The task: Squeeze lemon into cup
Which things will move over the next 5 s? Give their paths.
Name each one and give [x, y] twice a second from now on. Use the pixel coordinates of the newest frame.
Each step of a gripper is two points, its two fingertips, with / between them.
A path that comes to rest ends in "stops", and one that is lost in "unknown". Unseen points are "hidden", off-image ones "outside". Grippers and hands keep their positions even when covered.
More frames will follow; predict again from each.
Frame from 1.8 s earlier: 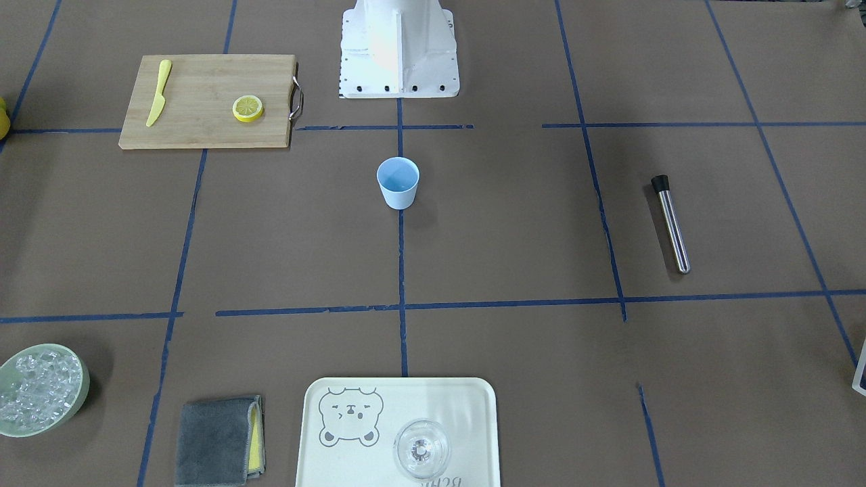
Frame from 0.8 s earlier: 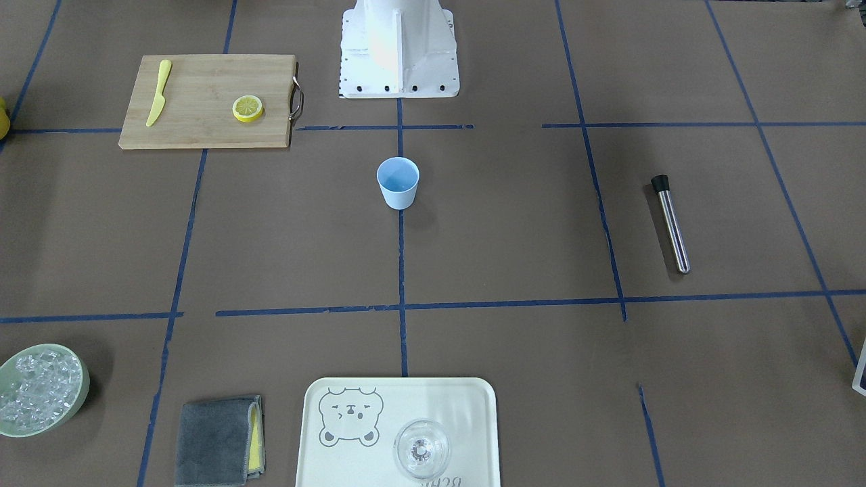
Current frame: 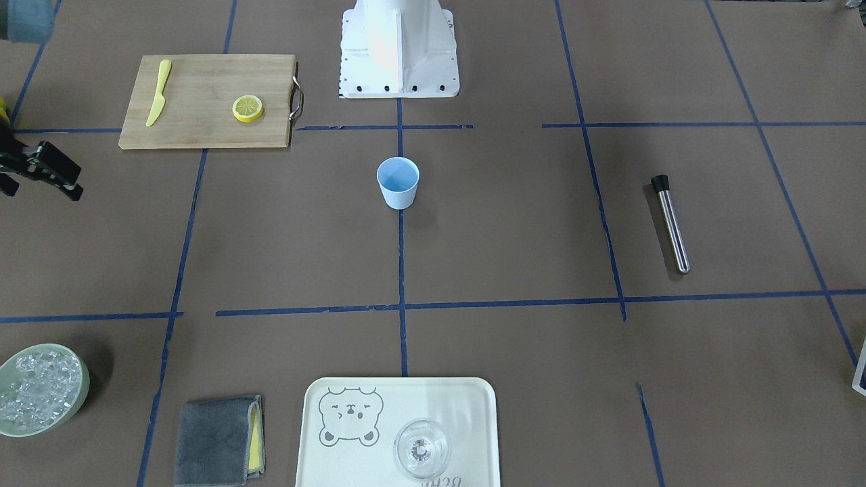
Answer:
robot's right gripper: [74, 197]/[15, 194] [185, 163]/[135, 159] [243, 125]/[198, 122] [257, 117]/[214, 114] [260, 113]/[218, 111] [266, 108]/[225, 108] [268, 106]/[227, 106] [265, 108]/[230, 108] stops

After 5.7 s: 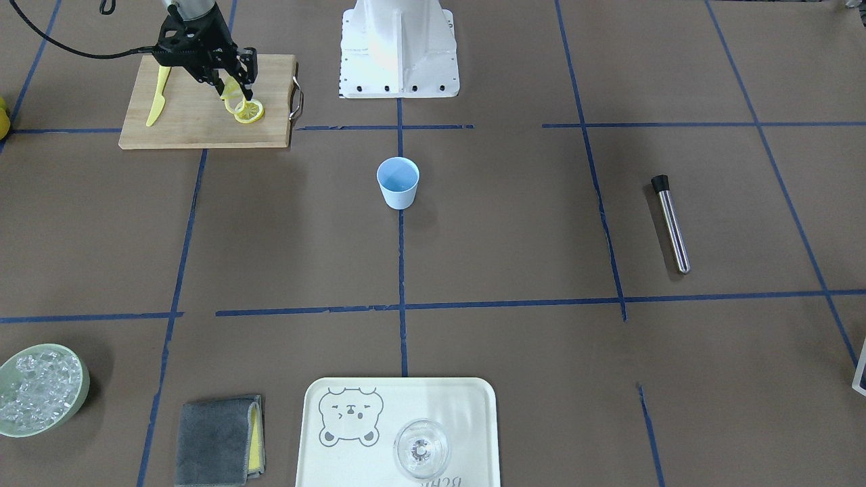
lemon slice: [233, 96] [278, 101] [323, 107] [355, 131] [387, 155] [400, 170] [399, 178] stops
robot's left gripper: outside outside outside outside outside outside outside outside outside outside/[819, 209] [828, 218]/[772, 214]
robot's right gripper: [248, 97]/[227, 97] [267, 102]/[244, 101] [344, 110]/[318, 107] [409, 146]/[383, 141] [416, 162]/[391, 157] [410, 167]/[385, 162] [410, 168]/[379, 160] [415, 162]/[368, 151] [340, 151]/[288, 142] [229, 180]/[169, 177] [102, 191]/[39, 195]

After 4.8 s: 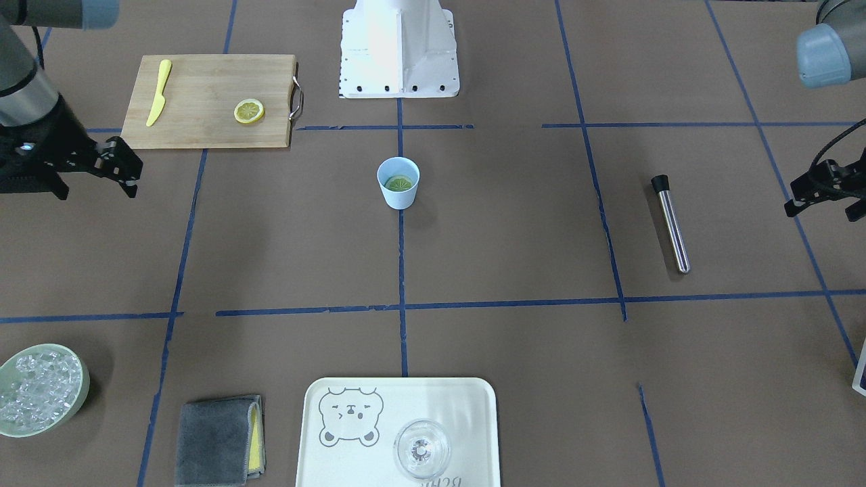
steel muddler with black tip: [670, 223] [670, 223] [670, 223] [670, 223] [670, 223] [670, 223] [673, 223] [669, 229] [661, 239] [632, 236] [573, 214]
robot's left gripper: [848, 218]/[791, 212] [780, 226]/[728, 224] [736, 239]/[691, 237] [694, 237]/[651, 235] [694, 240]/[652, 238] [699, 242]/[657, 241] [685, 242]/[666, 242] [679, 242]/[666, 241] [676, 252]/[661, 250] [645, 261]/[628, 256] [603, 247]/[584, 241]
robot's right gripper: [138, 192]/[76, 195] [28, 183]/outside outside outside outside outside outside outside outside outside outside

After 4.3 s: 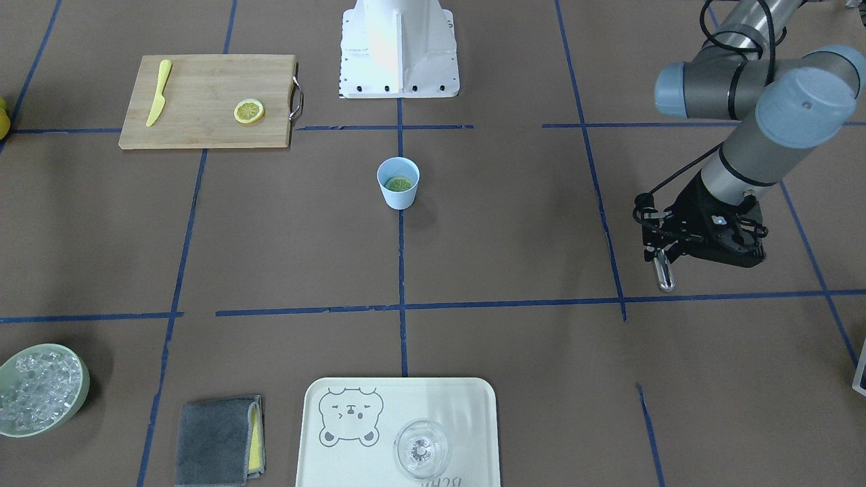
steel muddler with black tip: [656, 245] [598, 223] [539, 201] [489, 177] [441, 153] [415, 145] [405, 150] [400, 154] [404, 157] stops
robot's left gripper: [664, 262]/[648, 258] [623, 253]/[605, 247] [553, 224]/[535, 216] [491, 168]/[472, 158] [443, 142]/[424, 134] [415, 163]/[397, 156] [402, 158]/[385, 151] [406, 157]/[389, 149] [407, 159]/[391, 152] [404, 159]/[389, 152] [403, 169]/[389, 162]

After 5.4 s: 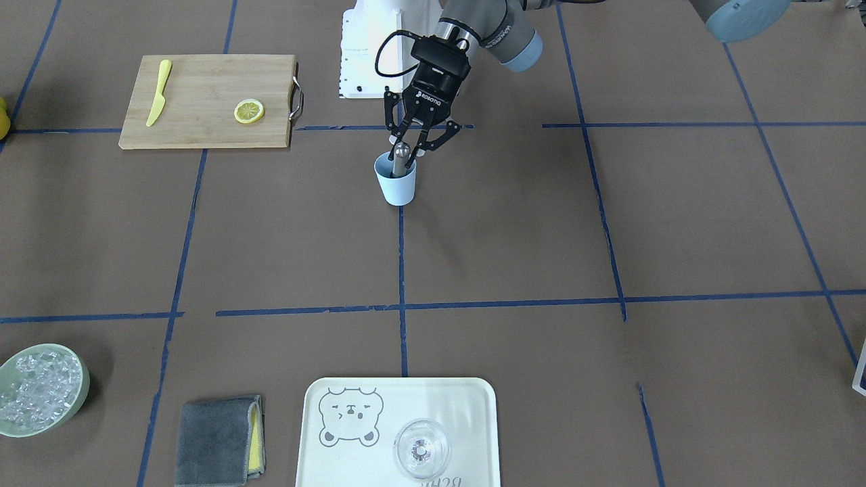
steel muddler with black tip: [401, 168] [401, 150] [408, 136] [511, 196] [596, 210] [672, 202] [748, 194] [742, 196] [729, 199] [723, 205] [717, 212]
robot's left gripper: [403, 167]/[388, 160] [397, 143]/[381, 134] [410, 137]/[393, 128] [501, 206]/[483, 196] [648, 229]/[631, 220] [722, 217]/[706, 210] [763, 212]/[746, 209] [745, 207]/[731, 207] [737, 221]/[724, 220] [728, 228]/[715, 227] [731, 228]/[714, 226]

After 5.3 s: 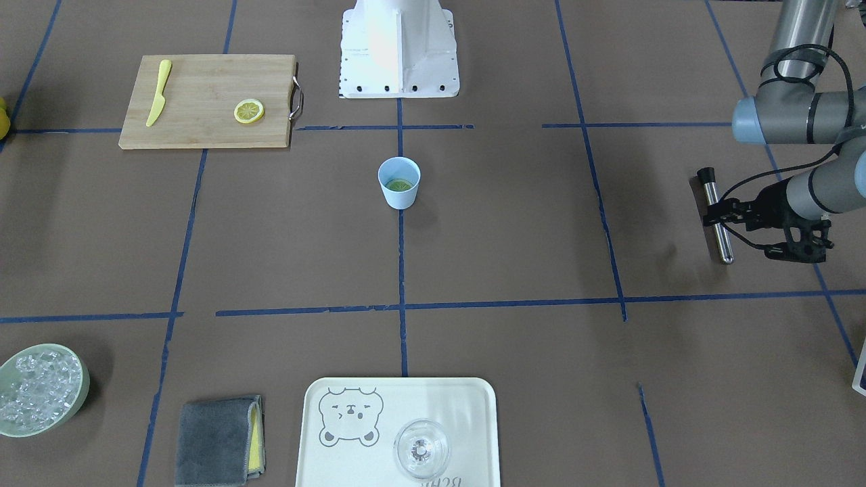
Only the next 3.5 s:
robot's left gripper: [740, 228]/[705, 223] [774, 240]/[727, 230] outside/[863, 231] outside outside outside stops

